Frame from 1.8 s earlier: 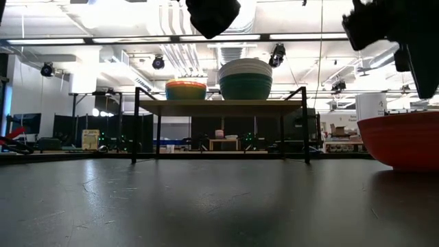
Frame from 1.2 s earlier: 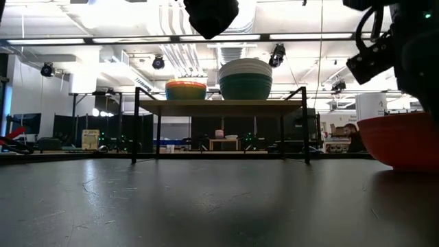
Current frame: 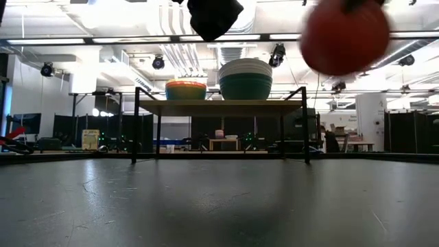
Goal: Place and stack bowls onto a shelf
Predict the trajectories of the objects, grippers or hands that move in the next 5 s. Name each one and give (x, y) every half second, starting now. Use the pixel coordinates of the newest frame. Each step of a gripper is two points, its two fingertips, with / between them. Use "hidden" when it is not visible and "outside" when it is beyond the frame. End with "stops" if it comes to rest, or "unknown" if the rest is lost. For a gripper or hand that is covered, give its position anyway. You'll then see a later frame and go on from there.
stack of red bowls: (345, 34) (303, 22) (269, 21) (257, 37) (258, 44) (253, 53) (248, 61) (247, 66) (247, 68) stops
left gripper: (211, 36)/(215, 30) (202, 34)/(206, 29) (195, 34)/(199, 30) (190, 39)/(194, 34) (180, 46)/(185, 42) (177, 47)/(181, 42) (178, 47)/(182, 42) (179, 47)/(183, 42) (180, 47)/(184, 42) (182, 47)/(186, 42) (185, 48)/(189, 44)
right gripper: (346, 13)/(348, 6) (297, 13)/(299, 8) (259, 20)/(262, 15) (250, 38)/(253, 34) (251, 48)/(254, 44) (248, 58)/(252, 54) (246, 60)/(249, 57) (246, 61)/(249, 57) (248, 61)/(251, 58) (258, 60)/(261, 57) (282, 57)/(282, 54)

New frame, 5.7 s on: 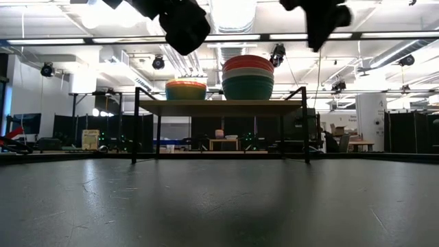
stack of blue bowls: hidden hidden hidden hidden hidden hidden (391, 33) (369, 24) (341, 13) (313, 1) (310, 2)
left gripper: (189, 50)/(193, 45) (185, 43)/(189, 38) (185, 40)/(189, 36) (185, 40)/(189, 35) (185, 40)/(189, 35) outside outside outside outside outside outside
right gripper: (316, 52)/(311, 49) (387, 52)/(377, 47) (425, 15)/(417, 11) outside outside outside outside outside outside outside outside

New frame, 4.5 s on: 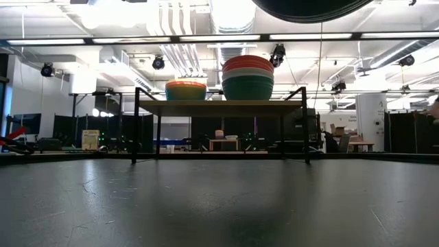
stack of blue bowls: (313, 1) (310, 2) (305, 2) (277, 1) (246, 0) (238, 0) (242, 4) (247, 13) (249, 8) (247, 8) (245, 21)
left gripper: outside outside outside outside outside outside outside (237, 7)/(232, 2) outside outside (251, 21)/(247, 16)

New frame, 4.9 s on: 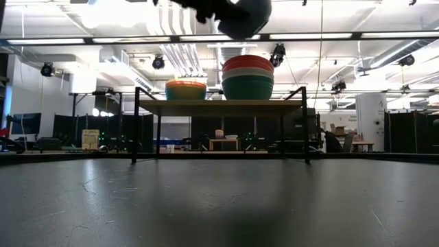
stack of red bowls: (248, 72) (247, 76) (247, 76) (241, 77) (237, 79) (235, 79) stops
stack of blue bowls: (244, 15) (247, 44) (239, 51) (239, 61) (237, 67) (234, 68) (235, 64) (229, 69) (233, 65) (233, 70) (233, 72)
stack of white bowls: (248, 81) (248, 81) (248, 81) (241, 82) (237, 83) (235, 84) stops
stack of green bowls: (248, 89) (248, 89) (248, 89) (241, 89) (237, 90) (235, 91) stops
left gripper: (250, 14)/(247, 10) (252, 48)/(250, 43) (246, 52)/(245, 47) (248, 58)/(245, 55) (242, 63)/(240, 60) (239, 67)/(237, 62) (239, 60)/(237, 57) (230, 62)/(228, 58) (235, 54)/(232, 52) (233, 56)/(231, 55) (225, 63)/(224, 61)

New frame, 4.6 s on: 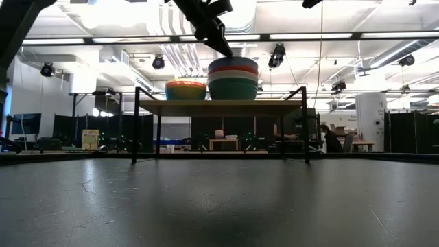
stack of red bowls: (233, 79) (233, 79) (233, 78) (236, 78) (242, 77) (248, 76) stops
stack of blue bowls: (233, 72) (233, 72) (233, 73) (236, 72) (242, 71) (248, 70) stops
stack of white bowls: (233, 83) (233, 83) (233, 83) (236, 83) (242, 82) (248, 80) stops
stack of green bowls: (233, 90) (233, 90) (233, 90) (236, 90) (242, 89) (248, 88) stops
left gripper: (233, 57)/(230, 56) (224, 64)/(222, 63) (215, 72)/(213, 70) (208, 71)/(206, 69) (204, 58)/(202, 57) (200, 45)/(198, 45) (166, 32)/(165, 30) (142, 33)/(141, 29) (137, 50)/(136, 45) (135, 71)/(133, 65) (132, 86)/(130, 82)
right gripper: (307, 8)/(303, 6) (309, 10)/(305, 8) (311, 11)/(307, 9) (312, 13)/(309, 11) (313, 15)/(310, 13) (314, 17)/(311, 15) (316, 33)/(314, 31) (320, 40)/(317, 37) (327, 57)/(326, 53) (327, 79)/(328, 72) (329, 98)/(330, 91)

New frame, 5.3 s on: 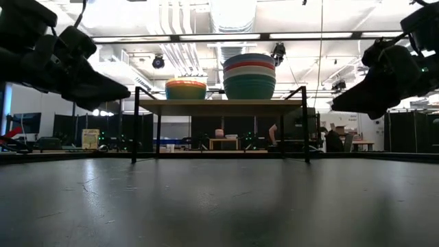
left gripper: (130, 95)/(128, 91) (130, 114)/(129, 110) (130, 115)/(128, 111) (126, 67)/(124, 60) (114, 30)/(110, 20) (104, 15)/(100, 5) (106, 20)/(102, 11) (108, 26)/(106, 18) stops
right gripper: (331, 108)/(333, 102) (331, 108)/(329, 102) (331, 108)/(329, 103) (332, 97)/(330, 90) (335, 74)/(334, 65) (339, 59)/(339, 49) (341, 62)/(338, 54) (341, 67)/(338, 59) stops

